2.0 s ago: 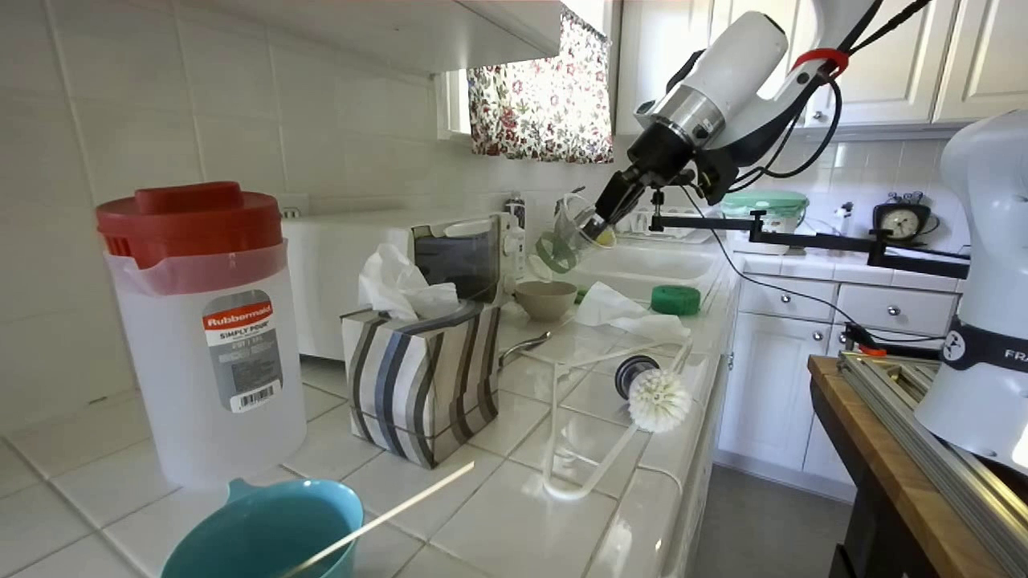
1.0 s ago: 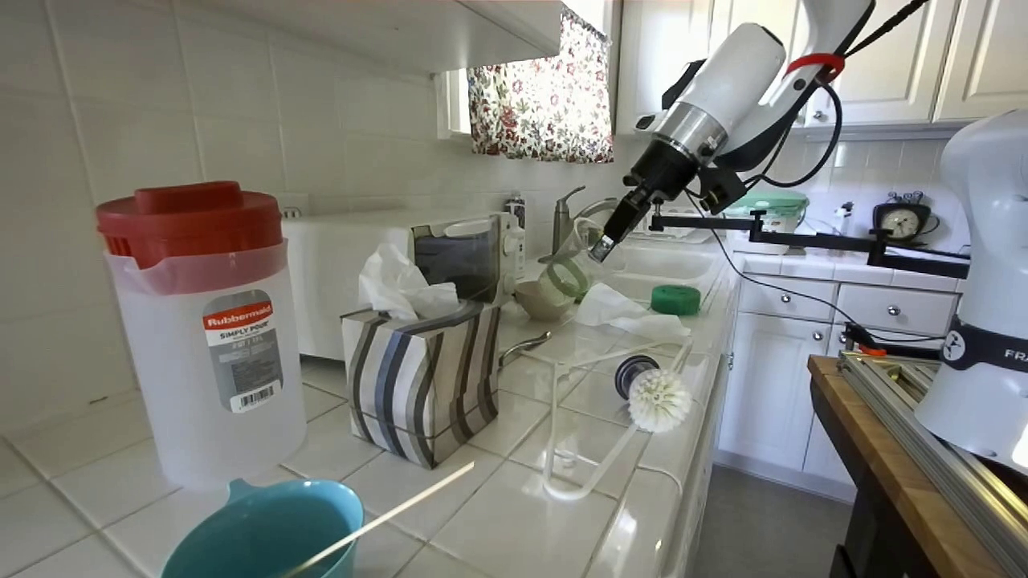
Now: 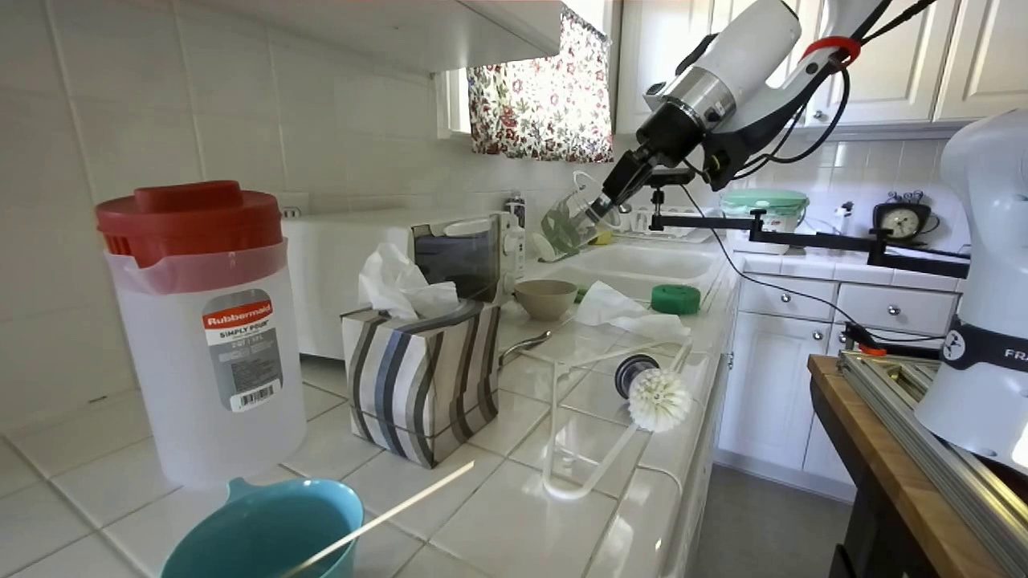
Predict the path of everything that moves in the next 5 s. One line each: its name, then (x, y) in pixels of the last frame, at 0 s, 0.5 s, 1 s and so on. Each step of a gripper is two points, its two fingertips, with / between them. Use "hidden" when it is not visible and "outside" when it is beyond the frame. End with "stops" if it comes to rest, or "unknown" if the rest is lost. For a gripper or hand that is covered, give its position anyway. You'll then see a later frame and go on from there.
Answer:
clear plastic cup: (572, 218) (541, 180) (538, 175) (529, 138) (519, 101) (513, 78) (508, 62) (505, 71) (502, 90) (499, 102) (494, 119)
green ring: (561, 230) (531, 189) (528, 185) (519, 148) (510, 111) (503, 87) (497, 72) (494, 81) (493, 102) (491, 116) (486, 135)
gripper: (591, 221)/(591, 220) (565, 183)/(565, 183) (562, 180)/(562, 180) (542, 130)/(541, 130) (543, 96)/(542, 95) (542, 95)/(541, 94) (534, 66)/(534, 64) (528, 101)/(527, 99) (529, 100)/(528, 98) (527, 115)/(525, 113) (517, 128)/(516, 126)

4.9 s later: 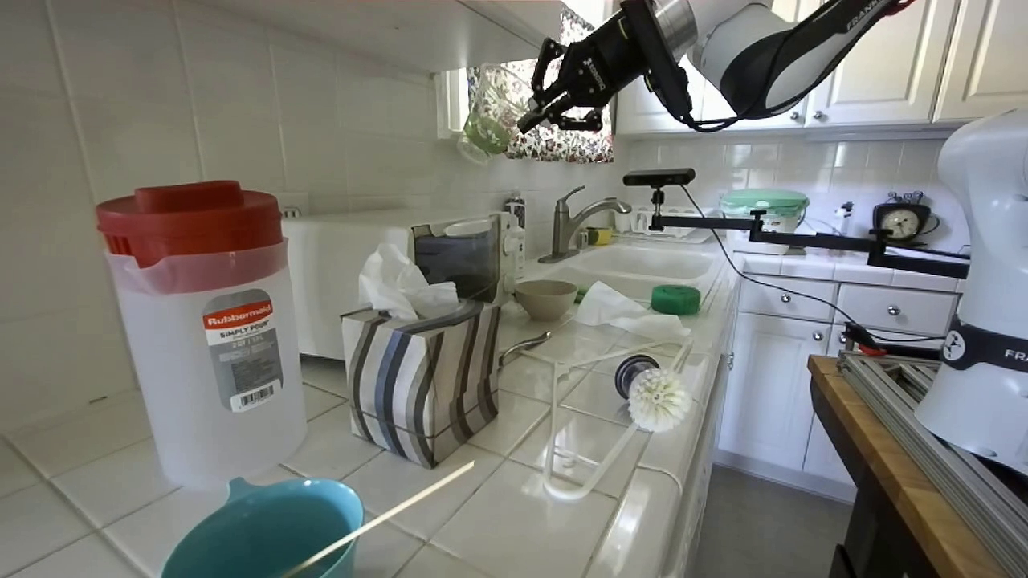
clear plastic cup: (495, 117) (491, 123) (488, 128) (494, 144) (518, 182) (558, 230) (581, 270) (590, 286) (595, 288) (580, 291) (573, 292)
green ring: (487, 133) (483, 139) (480, 144) (486, 162) (513, 200) (557, 246) (582, 282) (591, 295) (595, 298) (581, 300) (574, 300)
gripper: (519, 129)/(518, 127) (513, 128)/(511, 126) (509, 126)/(508, 124) (518, 159)/(516, 156) (543, 173)/(541, 172) (583, 226)/(581, 225) (605, 261)/(604, 260) (604, 273)/(602, 272) (610, 278)/(609, 277) (588, 278)/(586, 277) (586, 283)/(584, 282)

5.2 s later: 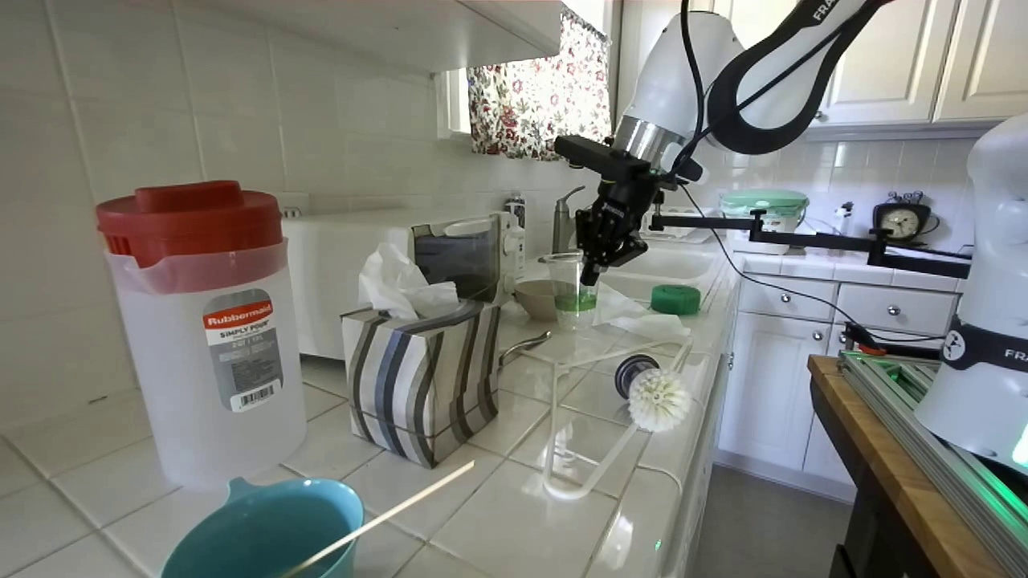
green ring: (575, 300) (577, 308) (579, 314) (579, 320) stops
gripper: (586, 284)/(584, 282) (587, 291)/(586, 290) (588, 295)/(586, 294) (589, 302)/(588, 301) (595, 307)/(579, 295) (605, 306)/(568, 280) (638, 283)/(585, 260) (645, 277)/(592, 256) (637, 272)/(592, 251) (670, 279)/(606, 261) (671, 278)/(606, 260)

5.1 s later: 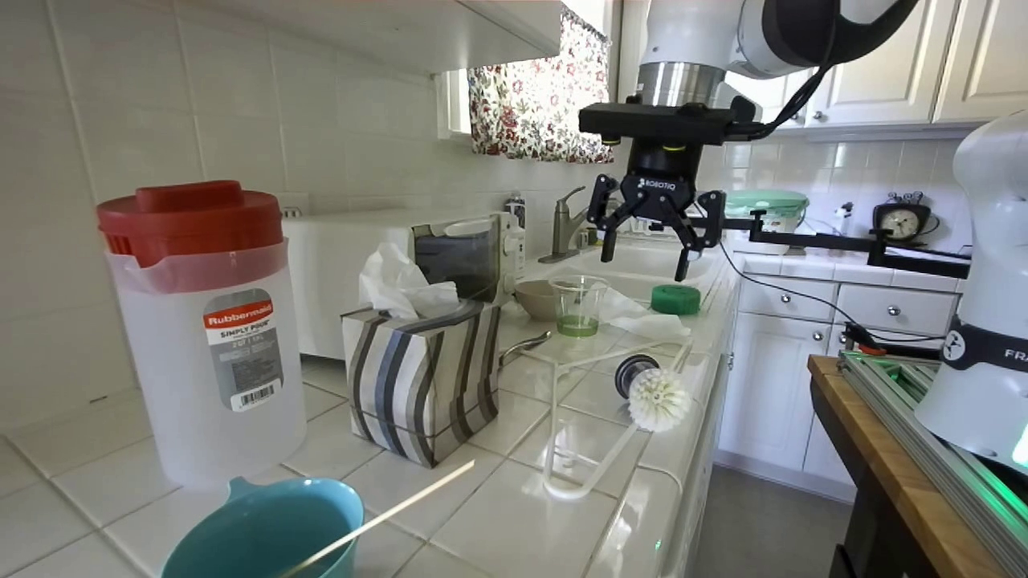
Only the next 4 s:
gripper: (674, 279)/(607, 261) (723, 257)/(650, 251) (721, 241)/(659, 242) (679, 222)/(630, 223) (625, 201)/(589, 192) (619, 210)/(585, 201) (668, 230)/(635, 227) (701, 220)/(676, 228) (673, 209)/(657, 219)

